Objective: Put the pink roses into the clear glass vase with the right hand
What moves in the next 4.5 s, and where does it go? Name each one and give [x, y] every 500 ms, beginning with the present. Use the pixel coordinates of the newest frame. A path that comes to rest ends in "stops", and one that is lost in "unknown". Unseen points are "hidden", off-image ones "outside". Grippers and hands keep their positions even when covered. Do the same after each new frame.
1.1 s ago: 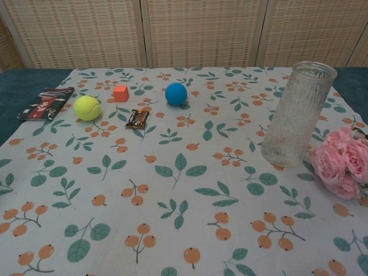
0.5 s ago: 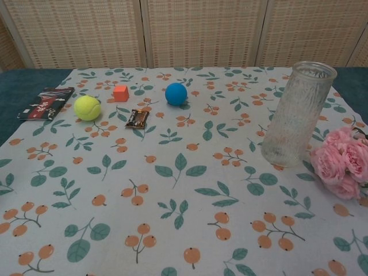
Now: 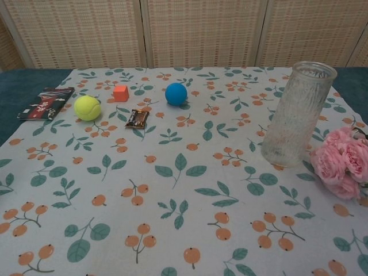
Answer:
pink rose bouquet: [343, 163] [346, 171] [345, 157] [358, 81] [350, 24] [351, 30] [346, 27] [337, 37] [323, 48] [317, 46]

